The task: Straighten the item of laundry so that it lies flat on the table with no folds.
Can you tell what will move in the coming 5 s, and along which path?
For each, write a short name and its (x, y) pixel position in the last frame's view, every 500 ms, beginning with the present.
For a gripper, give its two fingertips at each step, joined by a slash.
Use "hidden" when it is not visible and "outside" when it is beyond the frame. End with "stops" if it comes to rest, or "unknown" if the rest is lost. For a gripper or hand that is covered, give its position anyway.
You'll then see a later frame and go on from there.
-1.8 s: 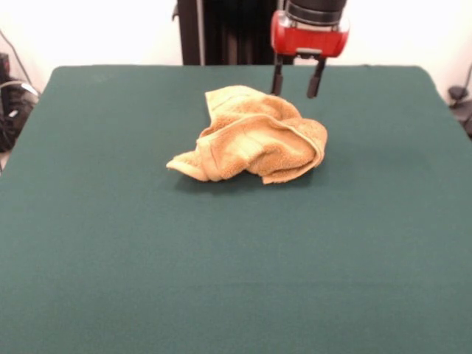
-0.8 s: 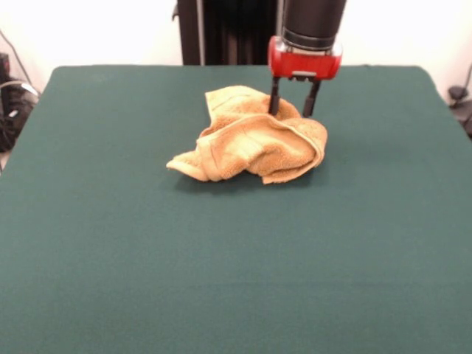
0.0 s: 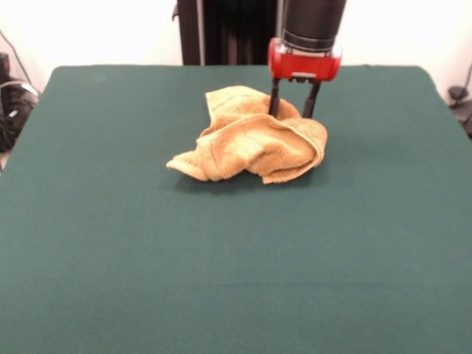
orange towel: (254, 137) (254, 136) (254, 134) (254, 133) (254, 133) (254, 132) (254, 131) (254, 128) stops
gripper: (306, 118)/(281, 116) (306, 126)/(280, 124) (299, 129)/(275, 127) (298, 130)/(274, 128) (284, 129)/(284, 129) (284, 129)/(284, 129) (285, 128)/(285, 128) (286, 121)/(285, 121) (286, 117)/(286, 117) stops

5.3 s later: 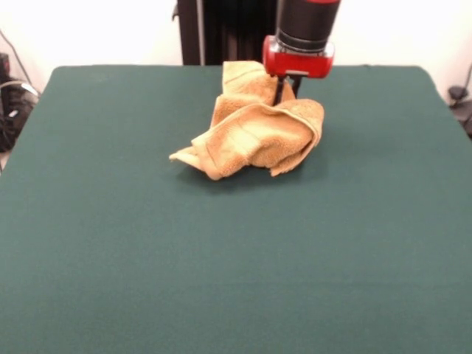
orange towel: (254, 124) (254, 122) (254, 119) (254, 116) (254, 114) (253, 114) (253, 114) (251, 115) (250, 117) (252, 118) (255, 119)
gripper: (286, 112)/(286, 112) (287, 107)/(286, 107) (287, 101)/(287, 101) (287, 97)/(286, 97) (287, 94)/(286, 94) (287, 92)/(286, 92) (287, 92)/(287, 92) (287, 96)/(287, 96) (287, 99)/(287, 99) (289, 101)/(289, 101) (294, 99)/(294, 99)

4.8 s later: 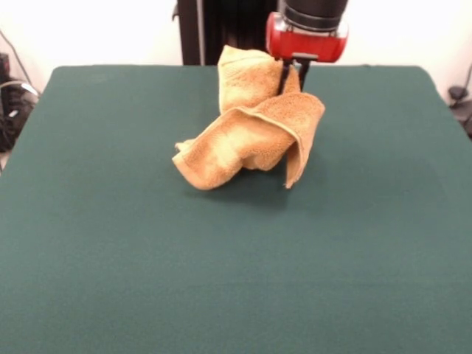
orange towel: (254, 119) (255, 118) (253, 116) (253, 114) (254, 112) (255, 110) (258, 109) (270, 107) (274, 106) (270, 104) (268, 104)
gripper: (291, 101)/(291, 100) (295, 97)/(295, 97) (288, 93)/(288, 93) (288, 90)/(287, 90) (288, 87)/(287, 87) (288, 85)/(288, 85) (289, 82)/(288, 82) (300, 78)/(300, 78) (310, 78)/(310, 78) (304, 76)/(303, 76) (299, 75)/(299, 75)

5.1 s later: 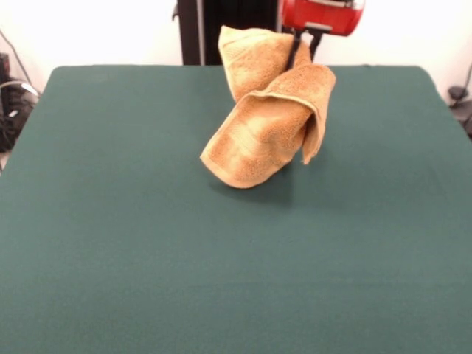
orange towel: (268, 104) (300, 153) (313, 155) stops
gripper: (299, 75)/(299, 75) (314, 77)/(286, 72) (314, 78)/(286, 73) (314, 78)/(286, 73) (286, 81)/(257, 75) (270, 89)/(242, 82) (270, 96)/(242, 89) (267, 98)/(239, 92) (248, 101)/(220, 96) (236, 103)/(209, 97) (247, 109)/(220, 105)

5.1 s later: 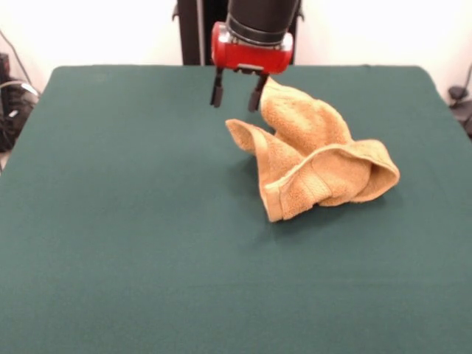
gripper: (249, 110)/(222, 106) (257, 117)/(230, 115) (254, 123)/(227, 122) (263, 121)/(235, 121) (267, 123)/(239, 125) (269, 128)/(241, 130) (268, 131)/(240, 132) (269, 134)/(242, 136) (269, 139)/(243, 142) (252, 148)/(252, 148) (253, 149)/(253, 149)

